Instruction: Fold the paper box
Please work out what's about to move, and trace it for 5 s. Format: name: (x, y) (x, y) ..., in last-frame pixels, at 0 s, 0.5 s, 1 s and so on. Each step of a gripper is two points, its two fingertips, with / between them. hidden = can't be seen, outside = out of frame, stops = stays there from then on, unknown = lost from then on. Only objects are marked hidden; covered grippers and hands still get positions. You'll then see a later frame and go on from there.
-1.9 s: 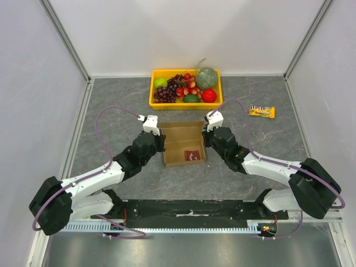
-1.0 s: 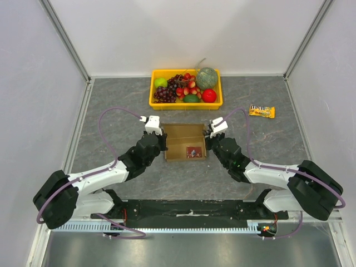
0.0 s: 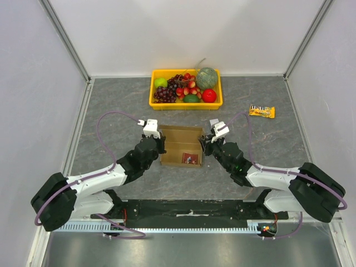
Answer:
robot's right gripper: (198, 137)/(200, 136) (193, 141)/(197, 138) (194, 142)/(202, 136) (205, 138)/(214, 132) (220, 128)/(225, 127) (208, 133)/(210, 133) (205, 141)/(208, 139) (211, 146)/(214, 144) (205, 145)/(208, 143) (201, 142)/(204, 139) (197, 140)/(200, 137)

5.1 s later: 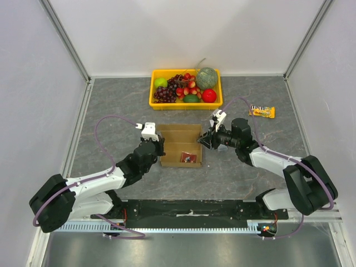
brown cardboard box: (181, 146) (182, 148) (185, 148) (186, 145) (186, 145) (186, 145) (187, 143) (187, 140) (187, 139) (187, 140) (186, 144)
small red packet: (189, 158) (191, 160) (193, 157) (194, 154) (194, 154) (194, 154) (194, 151) (194, 148) (194, 146) (193, 147) (192, 150)
robot's left gripper: (164, 138)/(164, 138) (164, 141)/(164, 141) (164, 142)/(164, 142) (164, 142)/(164, 142) (165, 142)/(165, 142) (165, 141)/(165, 141) (165, 141)/(165, 141) (167, 133)/(167, 133) (168, 131)/(168, 131) (167, 134)/(167, 134) (167, 138)/(167, 138)
robot's right gripper: (197, 140)/(200, 137) (201, 143)/(204, 140) (220, 126)/(225, 124) (213, 132)/(218, 131) (206, 136)/(211, 134) (203, 135)/(207, 134) (202, 135)/(203, 134) (202, 131)/(202, 131) (204, 127)/(204, 127) (203, 132)/(203, 132) (204, 138)/(204, 138)

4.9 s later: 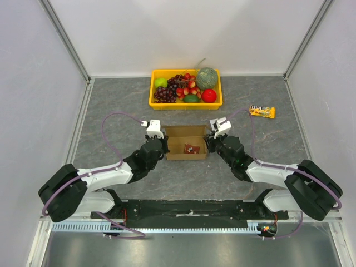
brown cardboard box: (186, 143) (186, 146) (186, 146) (187, 147) (187, 152) (187, 158) (187, 165) (187, 166) stops
small red packet: (192, 150) hidden hidden hidden hidden hidden (193, 170) (193, 171) stops
robot's left gripper: (167, 136)/(167, 136) (167, 141)/(167, 141) (167, 142)/(167, 142) (167, 142)/(167, 142) (167, 144)/(167, 144) (167, 150)/(168, 151) (167, 153)/(170, 154) (168, 158)/(169, 158) (167, 159)/(170, 161) (164, 167)/(170, 169) (173, 176)/(174, 177)
robot's right gripper: (203, 135)/(204, 135) (203, 140)/(204, 140) (199, 145)/(204, 141) (189, 117)/(196, 113) (185, 122)/(191, 120) (188, 132)/(193, 130) (188, 134)/(193, 132) (189, 134)/(194, 133) (186, 142)/(190, 140) (178, 151)/(181, 148) (175, 156)/(178, 153)

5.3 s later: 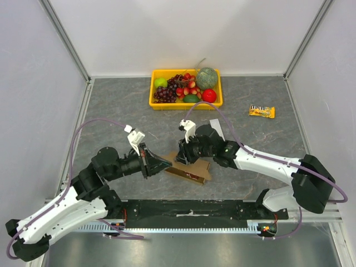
robot's left gripper: (172, 163)/(172, 163) (171, 156)/(171, 156) (169, 161)/(169, 161) (170, 163)/(170, 163) (168, 153)/(168, 153) (168, 159)/(168, 159) (169, 159)/(169, 159) (170, 161)/(170, 161) (163, 152)/(163, 152) (166, 156)/(166, 156) (168, 159)/(168, 159)
robot's right gripper: (175, 159)/(178, 156) (179, 162)/(181, 159) (178, 163)/(181, 160) (179, 163)/(182, 160) (179, 163)/(182, 160) (182, 166)/(185, 163) (183, 165)/(187, 162) (187, 168)/(190, 165) (203, 160)/(209, 159) (216, 174)/(216, 174) (209, 174)/(209, 174)

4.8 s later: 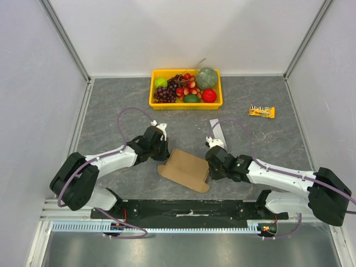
brown cardboard box: (185, 170) (184, 165) (183, 160) (181, 155) stops
robot's left gripper: (170, 157)/(170, 157) (166, 160)/(166, 160) (162, 157)/(162, 157) (160, 151)/(160, 151) (148, 139)/(154, 139) (153, 159)/(161, 159) (155, 161)/(164, 161) (156, 163)/(165, 164) (157, 164)/(166, 165) (159, 164)/(168, 165) (161, 163)/(170, 164)
robot's right gripper: (210, 174)/(210, 174) (208, 171)/(208, 171) (204, 155)/(204, 155) (203, 151)/(203, 151) (207, 140)/(217, 137) (199, 156)/(210, 152) (192, 164)/(202, 160) (194, 165)/(205, 161) (195, 167)/(205, 163) (192, 168)/(203, 164) (192, 168)/(201, 165)

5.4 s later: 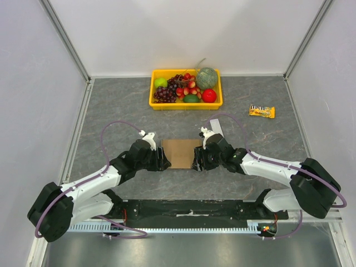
robot's left gripper: (162, 164)/(170, 164) (162, 164)/(170, 165) (164, 165)/(169, 165) (164, 165)/(169, 165) (164, 164)/(169, 164) (164, 163)/(169, 164) (164, 163)/(168, 164) (161, 164)/(168, 164) (160, 160)/(168, 161) (155, 156)/(164, 156) (157, 155)/(164, 154)
robot's right gripper: (192, 167)/(201, 165) (192, 167)/(201, 165) (195, 168)/(202, 166) (197, 163)/(207, 159) (190, 147)/(192, 146) (182, 140)/(184, 139) (183, 141)/(185, 140) (183, 141)/(185, 140) (184, 140)/(185, 139) (186, 137)/(188, 135) (202, 130)/(203, 130)

